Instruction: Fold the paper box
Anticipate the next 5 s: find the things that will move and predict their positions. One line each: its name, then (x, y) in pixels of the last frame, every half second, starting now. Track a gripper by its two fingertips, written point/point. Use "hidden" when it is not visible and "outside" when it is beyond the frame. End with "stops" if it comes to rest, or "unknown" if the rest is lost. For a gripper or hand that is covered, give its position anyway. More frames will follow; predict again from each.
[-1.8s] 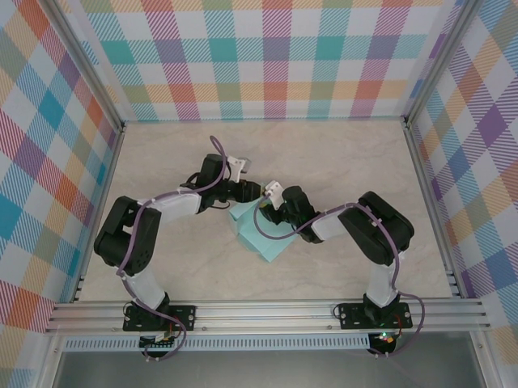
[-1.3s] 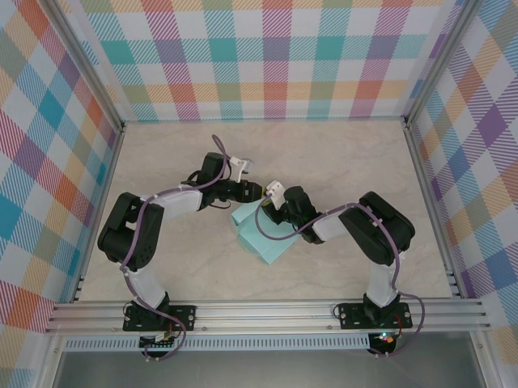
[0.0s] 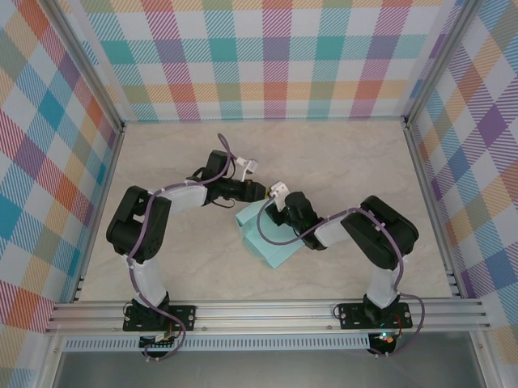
robot's left gripper: (266, 196)/(269, 196) (270, 197)/(273, 197) (270, 196)/(273, 195) (270, 194)/(272, 194) (271, 196)/(274, 196) (272, 199)/(275, 199) (269, 198)/(273, 198) (266, 199)/(271, 199) (265, 197)/(269, 196) (255, 206)/(260, 205) (246, 206)/(253, 204)
robot's right gripper: (266, 203)/(274, 197) (273, 200)/(277, 197) (275, 197)/(277, 196) (276, 196)/(281, 194) (276, 200)/(285, 195) (270, 211)/(280, 202) (277, 218)/(287, 208) (266, 237)/(272, 224) (243, 245)/(250, 231) (236, 230)/(245, 217) (237, 221)/(245, 209)

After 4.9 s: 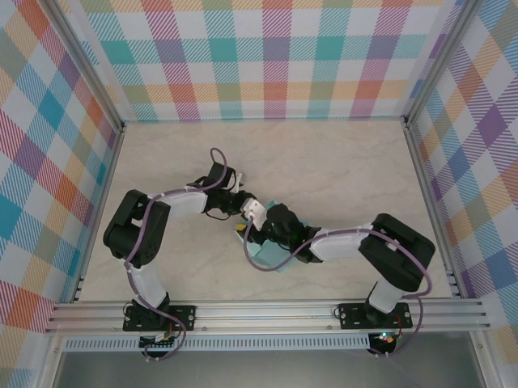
teal paper box: (274, 236) (290, 255) (294, 259) (296, 260) (298, 260) (299, 260) (299, 259) (293, 248) (286, 236) (279, 225) (277, 221)
robot's left gripper: (249, 208)/(256, 206) (232, 196)/(240, 193) (254, 211)/(264, 211) (275, 210)/(293, 221) (287, 215)/(307, 228) (290, 220)/(303, 227) (289, 219)/(299, 224) (258, 196)/(268, 198) (255, 195)/(265, 195) stops
robot's right gripper: (238, 225)/(246, 213) (241, 238)/(249, 226) (280, 217)/(291, 205) (316, 193)/(331, 191) (334, 186)/(349, 190) (332, 186)/(347, 190) (328, 185)/(342, 189) (292, 216)/(300, 206) (257, 246)/(261, 230) (248, 238)/(251, 230) (247, 240)/(248, 234)

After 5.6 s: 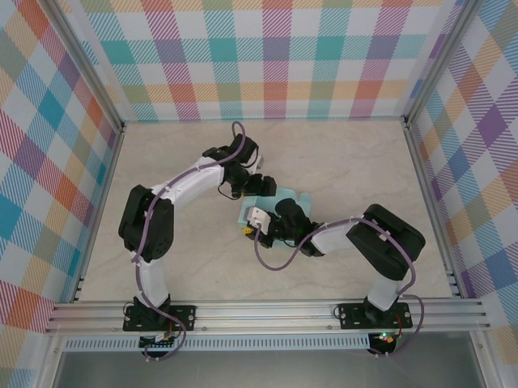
teal paper box: (275, 217) (277, 212) (276, 213) (270, 213) (264, 214) (264, 215) (262, 216) (262, 214) stops
robot's left gripper: (251, 195)/(272, 194) (231, 196)/(251, 194) (232, 197)/(251, 195) (222, 192)/(242, 187) (233, 207)/(250, 204) (237, 205)/(250, 204) (236, 206)/(248, 205) (236, 205)/(252, 205) (230, 205)/(249, 205) (230, 204)/(249, 204) (226, 206)/(247, 206)
robot's right gripper: (243, 229)/(244, 227) (244, 215)/(245, 213) (242, 222)/(244, 219) (238, 226)/(239, 224) (234, 230)/(235, 227) (232, 232)/(234, 223) (241, 238)/(242, 230) (236, 230)/(236, 228) (234, 228)/(235, 225) (235, 232)/(237, 224) (245, 231)/(248, 221)

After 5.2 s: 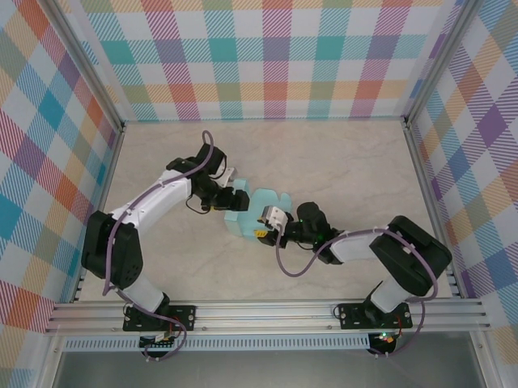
teal paper box: (259, 213) (259, 213) (259, 213) (260, 214) (259, 214) (259, 213) (261, 214) (266, 209) (276, 194) (280, 213) (276, 230)
robot's left gripper: (223, 208)/(244, 209) (222, 220)/(245, 225) (226, 225)/(244, 228) (226, 227)/(240, 229) (224, 223)/(243, 227) (229, 217)/(248, 223) (230, 222)/(245, 227) (228, 219)/(239, 223) (237, 197)/(245, 203) (246, 204)/(250, 213) (245, 213)/(246, 225)
robot's right gripper: (255, 231)/(258, 220) (274, 207)/(280, 198) (274, 205)/(281, 196) (274, 205)/(280, 196) (274, 206)/(280, 197) (275, 205)/(281, 196) (276, 206)/(283, 198) (277, 206)/(283, 197) (304, 165)/(313, 156) (300, 183)/(305, 171) (294, 202)/(294, 186)

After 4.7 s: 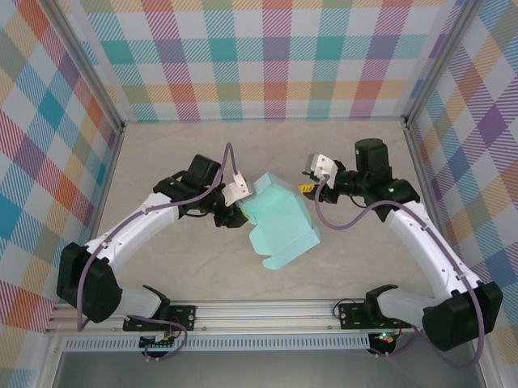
teal paper box: (279, 221) (274, 235) (275, 239) (276, 241) (276, 241) (276, 241) (276, 243) (278, 245) (279, 250) (278, 251) (275, 247)
robot's left gripper: (245, 208)/(248, 218) (245, 214)/(246, 226) (242, 219)/(243, 231) (245, 220)/(245, 232) (245, 218)/(246, 235) (232, 200)/(237, 225) (241, 203)/(244, 223) (257, 209)/(259, 229) (261, 207)/(263, 228) (263, 213)/(262, 230) (263, 215)/(264, 228)
robot's right gripper: (299, 187)/(303, 173) (289, 209)/(288, 193) (286, 222)/(283, 196) (285, 225)/(282, 210) (284, 221)/(282, 209) (284, 221)/(284, 209) (285, 225)/(285, 214) (287, 228)/(287, 217) (285, 230)/(284, 218) (286, 232)/(284, 221) (283, 228)/(282, 213)

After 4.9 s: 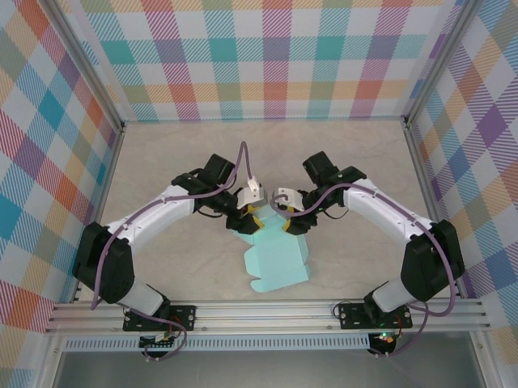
teal paper box: (275, 247) (276, 244) (276, 218) (271, 208) (268, 202) (270, 196) (271, 191) stops
robot's left gripper: (263, 215)/(263, 228) (263, 211)/(268, 220) (255, 198)/(264, 198) (240, 202)/(254, 200) (231, 196)/(251, 192) (198, 175)/(220, 167) (203, 195)/(222, 185) (205, 191)/(225, 188) (224, 180)/(244, 183) (220, 164)/(235, 155) (230, 179)/(239, 157)
robot's right gripper: (284, 230)/(282, 216) (292, 205)/(298, 186) (323, 169)/(343, 175) (300, 195)/(315, 210) (286, 195)/(291, 198) (283, 177)/(283, 177) (275, 179)/(275, 178) (266, 177)/(266, 163) (325, 145)/(342, 142) (316, 159)/(322, 172) (306, 155)/(310, 173)

